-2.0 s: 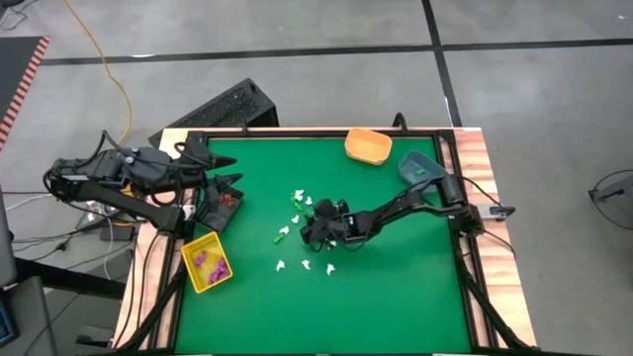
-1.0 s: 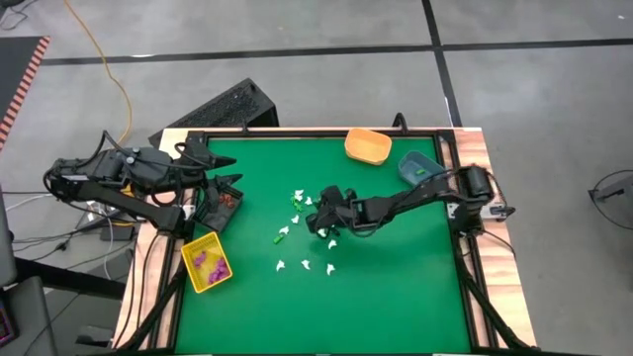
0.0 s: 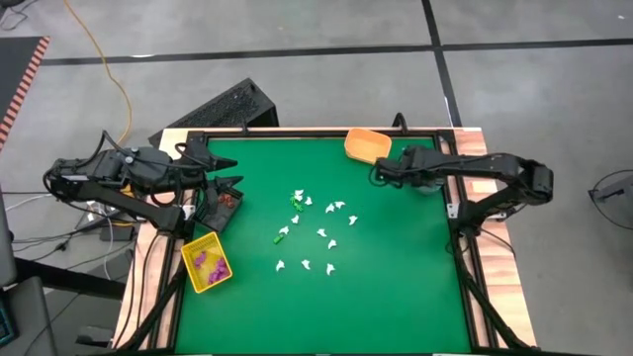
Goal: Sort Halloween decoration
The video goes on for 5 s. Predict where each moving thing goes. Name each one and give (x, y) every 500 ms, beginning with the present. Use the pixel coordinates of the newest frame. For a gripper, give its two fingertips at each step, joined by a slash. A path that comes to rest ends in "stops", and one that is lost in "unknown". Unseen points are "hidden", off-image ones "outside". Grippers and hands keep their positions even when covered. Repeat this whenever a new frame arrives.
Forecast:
green toy piece: (299, 206) (299, 206) (299, 206) (299, 206) (299, 206) (299, 206) (299, 206) (299, 206) (301, 204) (307, 192) hidden
robot's right gripper: (416, 170)/(416, 170) (415, 162)/(417, 163) (404, 158)/(416, 161) (338, 167)/(348, 161) (301, 206)/(310, 196) (292, 209)/(301, 199) (295, 212)/(304, 204) (302, 211)/(304, 209) (300, 213)/(301, 213) (321, 181)/(321, 181) (397, 162)/(397, 162)

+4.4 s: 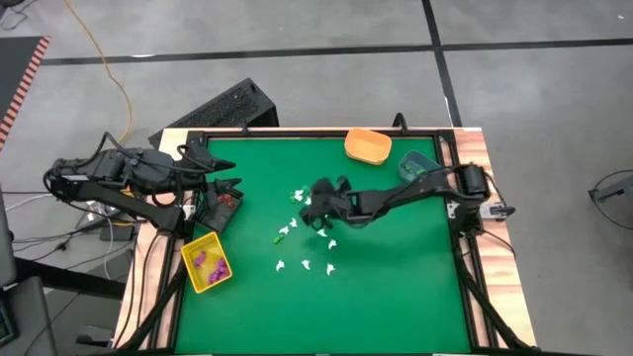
green toy piece: (307, 192) hidden hidden hidden hidden hidden hidden hidden (417, 172) stops
robot's left gripper: (235, 166)/(240, 179) (235, 166)/(240, 179) (235, 165)/(240, 178) (235, 165)/(240, 178) (234, 164)/(239, 177) (234, 164)/(239, 177) (234, 165)/(239, 178) (233, 167)/(238, 181) (222, 164)/(227, 177) (218, 162)/(223, 175) (218, 161)/(223, 174)
robot's right gripper: (310, 190)/(310, 190) (386, 163)/(386, 163) (421, 169)/(421, 170) (419, 166)/(420, 167) (409, 165)/(419, 168) (345, 155)/(355, 153) (297, 197)/(306, 190) (283, 201)/(293, 195) (289, 200)/(298, 196) (297, 199)/(297, 199) (284, 208)/(284, 208)

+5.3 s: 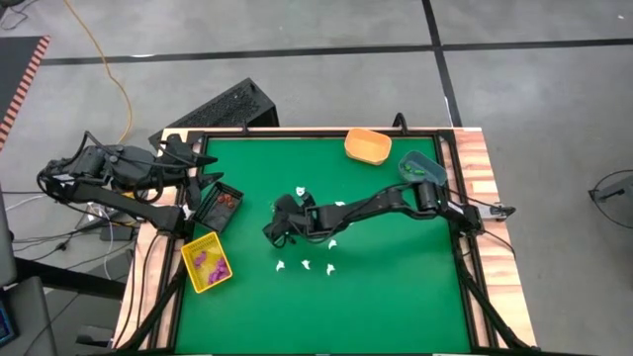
green toy piece: (275, 208) (312, 197) (349, 187) hidden hidden hidden hidden (412, 172) stops
robot's right gripper: (276, 208)/(276, 208) (301, 191)/(301, 191) (344, 165)/(344, 165) (405, 166)/(405, 166) (411, 167)/(411, 167) (412, 164)/(415, 165) (400, 159)/(410, 161) (334, 170)/(342, 162) (291, 215)/(293, 204) (272, 235)/(270, 223) (276, 244)/(273, 233)

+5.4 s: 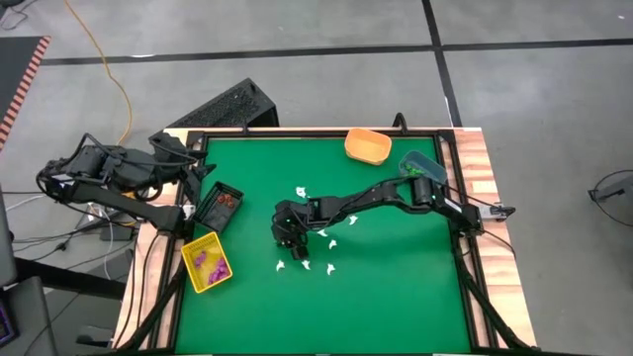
robot's right gripper: (277, 244)/(275, 235) (277, 241)/(277, 240) (266, 220)/(266, 220) (323, 153)/(323, 153) (404, 161)/(404, 161) (415, 168)/(417, 169) (404, 163)/(416, 168) (369, 179)/(381, 180) (349, 211)/(361, 209) (343, 216)/(356, 212) (340, 214)/(353, 210)

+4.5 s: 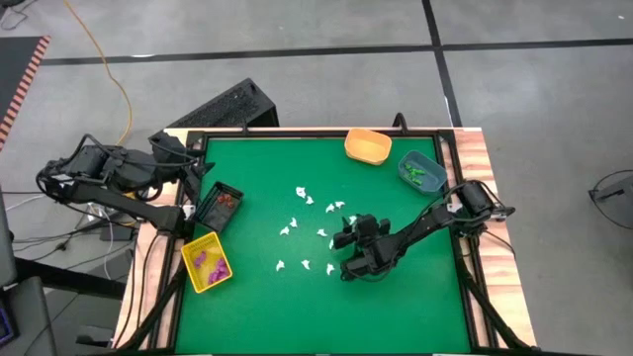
white ghost figure: (353, 220) (353, 220) (353, 221) (352, 222) hidden (391, 220) (382, 225) (377, 227) (376, 227) hidden hidden
robot's right gripper: (343, 216)/(356, 212) (341, 214)/(354, 209) (341, 219)/(352, 217) (339, 226)/(351, 221) (347, 209)/(360, 204) (379, 201)/(390, 198) (369, 218)/(380, 215) (362, 226)/(375, 221) (365, 227)/(375, 223) (368, 227)/(372, 225) (363, 225)/(368, 224)

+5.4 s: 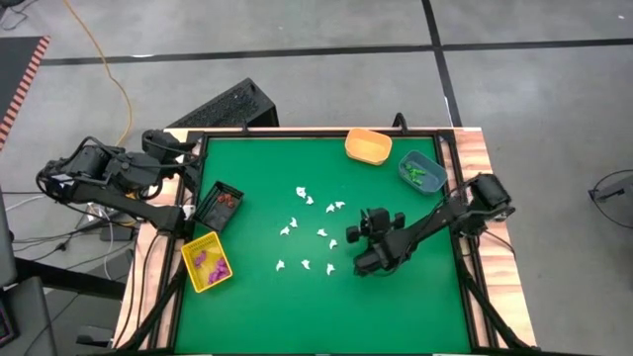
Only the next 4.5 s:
robot's right gripper: (361, 210)/(366, 209) (357, 211)/(363, 208) (353, 226)/(366, 220) (354, 233)/(365, 227) (357, 231)/(362, 229) (355, 230)/(360, 228) (359, 205)/(364, 204) (381, 143)/(387, 142) (365, 131)/(370, 128) (357, 145)/(361, 143)

